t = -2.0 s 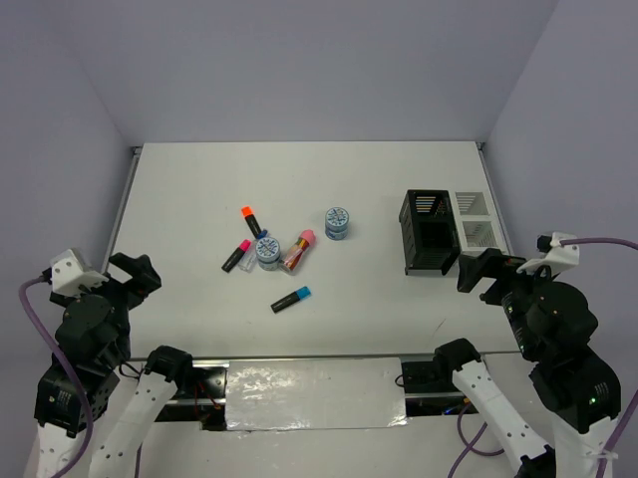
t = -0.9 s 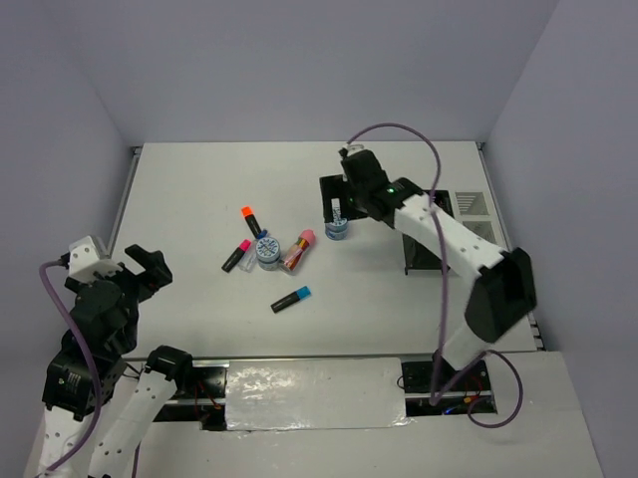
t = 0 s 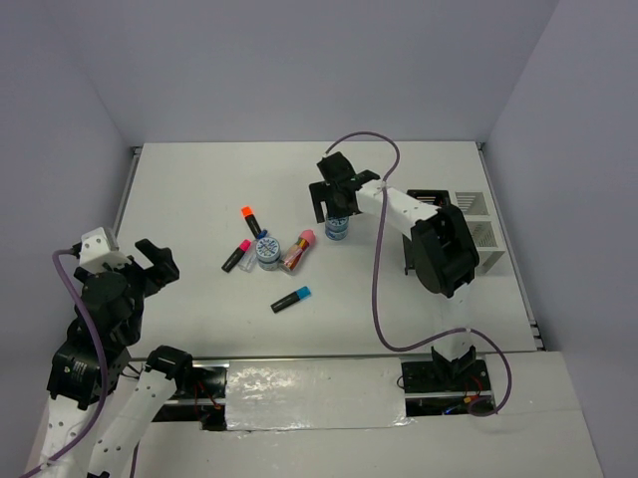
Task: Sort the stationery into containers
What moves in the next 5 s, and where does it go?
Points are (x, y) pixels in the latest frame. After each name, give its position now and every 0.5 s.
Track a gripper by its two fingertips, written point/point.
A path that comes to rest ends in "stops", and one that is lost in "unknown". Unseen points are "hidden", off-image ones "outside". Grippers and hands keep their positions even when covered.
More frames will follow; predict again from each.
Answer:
blue patterned jar: (337, 223) (340, 220) (433, 181) (432, 197) (432, 200) (432, 204) (426, 213) stops
blue patterned jar: (268, 253) (268, 253) (268, 253) (268, 253) (268, 253) (268, 253) (268, 253) (268, 253) (268, 253) (269, 254) (286, 244)
robot's right gripper: (324, 219)/(350, 213) (329, 213)/(352, 208) (429, 166)/(455, 172) (424, 184)/(448, 191) (426, 187)/(450, 194) (426, 191)/(450, 198) (423, 188)/(456, 197) (290, 231)/(319, 217) (251, 250)/(276, 230) (253, 259)/(276, 238) (258, 260)/(275, 244)

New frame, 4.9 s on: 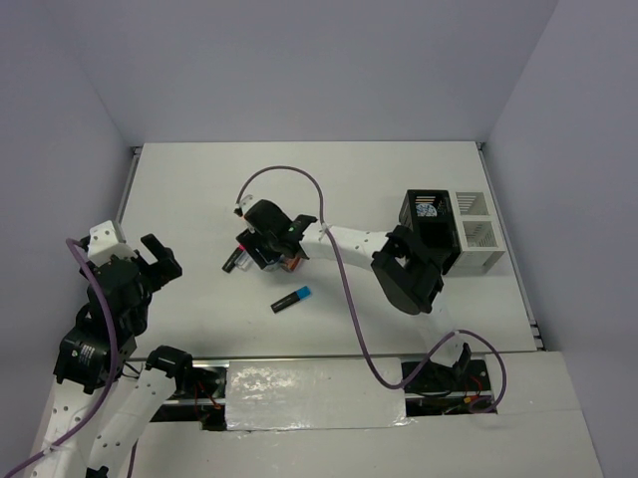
blue patterned jar: (270, 254) (358, 202) (434, 188) (432, 196) (431, 200) (431, 200) hidden hidden hidden (431, 200) (431, 200)
clear tube with pink cap: (298, 252) (303, 255) (304, 255) (292, 248) (284, 243) (285, 244) (295, 250) (329, 262) (378, 273) (403, 276) (398, 279)
robot's left gripper: (132, 264)/(169, 248) (131, 264)/(169, 248) (131, 263)/(169, 248) (132, 262)/(169, 247) (132, 262)/(170, 247) (149, 254)/(187, 244) (257, 239)/(286, 241) (288, 255)/(312, 262) (313, 248)/(345, 254) (351, 272)/(382, 279) (382, 287)/(415, 286)
robot's right gripper: (258, 259)/(275, 244) (281, 202)/(305, 190) (426, 179)/(452, 184) (423, 191)/(448, 196) (423, 194)/(448, 200) (416, 189)/(449, 197) (360, 215)/(392, 212) (359, 229)/(390, 223) (383, 219)/(417, 223) (418, 202)/(454, 213) (428, 204)/(464, 217)

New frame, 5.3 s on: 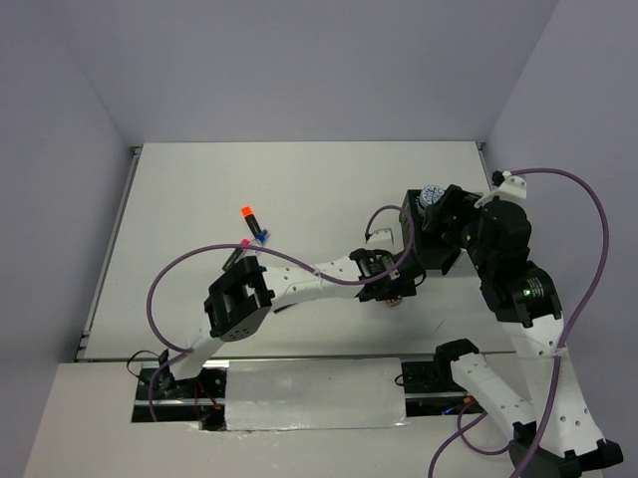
clear tube with pink cap: (393, 282) hidden hidden (372, 265) (371, 256) (405, 221) (460, 185) hidden hidden hidden hidden
robot's left gripper: (374, 294)/(405, 290) (373, 298)/(393, 295) (355, 281)/(373, 288) (362, 280)/(375, 293) (358, 275)/(372, 287) (274, 233)/(311, 235) (199, 266)/(238, 269) (208, 265)/(246, 272) (210, 265)/(248, 273) (214, 265)/(251, 271) (260, 280)/(293, 290)
robot's right gripper: (429, 207)/(465, 218) (417, 211)/(453, 220) (400, 215)/(429, 221) (372, 231)/(391, 232) (362, 237)/(370, 237) (409, 168)/(424, 174) (491, 156)/(507, 166) (499, 160)/(514, 170) (483, 174)/(498, 182) (474, 166)/(504, 186) (392, 179)/(424, 184)

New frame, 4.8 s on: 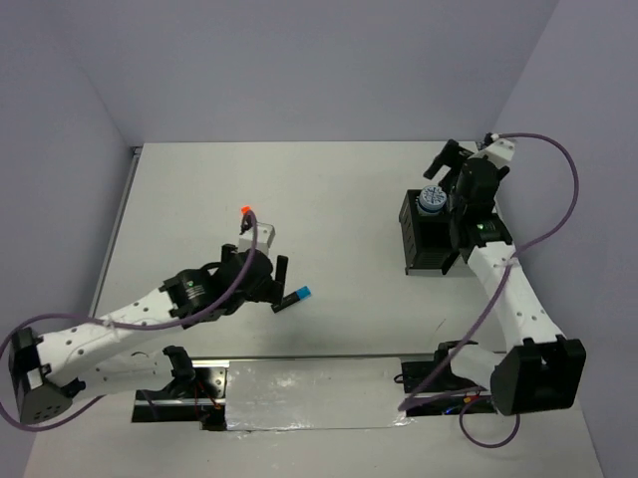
blue-capped black highlighter: (290, 300) (290, 300) (290, 300) hidden hidden (300, 282) (308, 273) (337, 258) (404, 219) hidden (425, 243)
robot's left gripper: (248, 275)/(282, 283) (271, 287)/(300, 298) (279, 296)/(298, 302) (280, 300)/(298, 305) (283, 305)/(293, 307) (296, 287)/(306, 290) (305, 278)/(314, 283) (291, 267)/(320, 278) (241, 258)/(277, 261) (211, 252)/(246, 245) (206, 249)/(239, 240)
robot's right gripper: (438, 158)/(471, 174) (370, 223)/(398, 220) (362, 238)/(385, 229) (360, 242)/(383, 232) (363, 238)/(386, 231) (338, 246)/(358, 249) (305, 257)/(320, 258) (322, 247)/(325, 248) (438, 196)/(443, 199) (447, 202)/(463, 210) (423, 204)/(455, 217)

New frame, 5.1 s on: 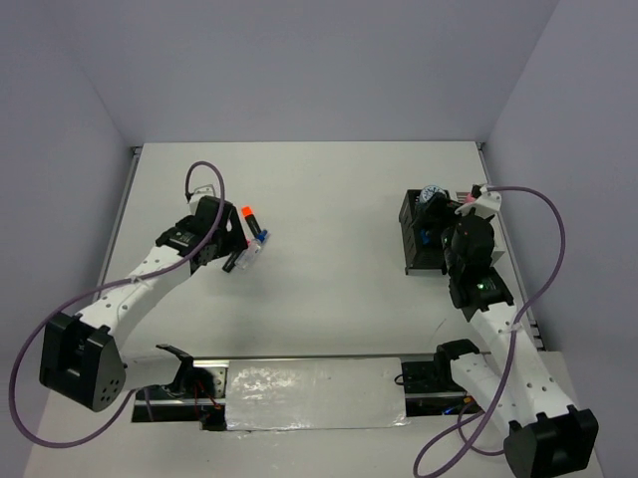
pink-capped black highlighter: (236, 256) (236, 256) (236, 256) (235, 254) (239, 251) (253, 248) hidden (332, 229) (379, 205) hidden hidden
clear spray bottle with blue cap: (252, 251) (252, 251) (266, 254) (282, 260) (294, 263) (304, 266) (311, 268) (317, 269) stops
robot's left gripper: (206, 251)/(238, 242) (206, 263)/(235, 255) (212, 265)/(239, 257) (221, 264)/(239, 259) (232, 270)/(240, 269) (259, 263)/(267, 263) (281, 263)/(288, 265) (269, 256)/(298, 261) (244, 255)/(277, 259) (241, 256)/(275, 260) (240, 248)/(273, 248)
robot's right gripper: (418, 204)/(451, 215) (386, 218)/(416, 219) (373, 230)/(402, 227) (359, 238)/(388, 234) (346, 242)/(373, 239) (316, 248)/(340, 247) (273, 238)/(296, 237) (289, 232)/(293, 232) (438, 178)/(444, 181) (456, 203)/(462, 205) (446, 210)/(456, 214)

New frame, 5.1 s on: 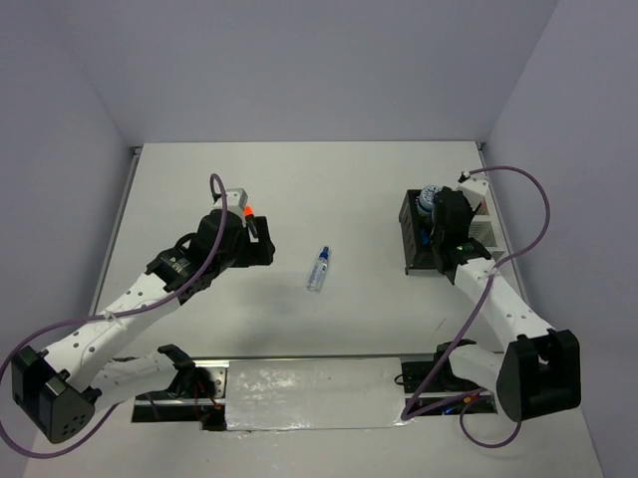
orange-capped black highlighter: (251, 222) (251, 222) (251, 222) (249, 225) (270, 243) (290, 239) (292, 245) hidden hidden hidden (426, 245)
robot's left gripper: (240, 248)/(273, 247) (230, 245)/(261, 237) (240, 232)/(266, 221) (246, 232)/(252, 229) (274, 249)/(281, 249) (288, 250)/(294, 252) (280, 242)/(306, 250) (240, 248)/(272, 252) (237, 261)/(268, 266) (240, 263)/(272, 266) (269, 263)/(299, 266)
robot's right gripper: (443, 208)/(459, 215) (426, 201)/(459, 215) (376, 223)/(410, 225) (375, 224)/(408, 225) (330, 225)/(356, 228) (287, 224)/(316, 227) (292, 225)/(298, 225) (428, 199)/(434, 202) (452, 206)/(457, 209) (435, 211)/(458, 221) (412, 203)/(446, 215)

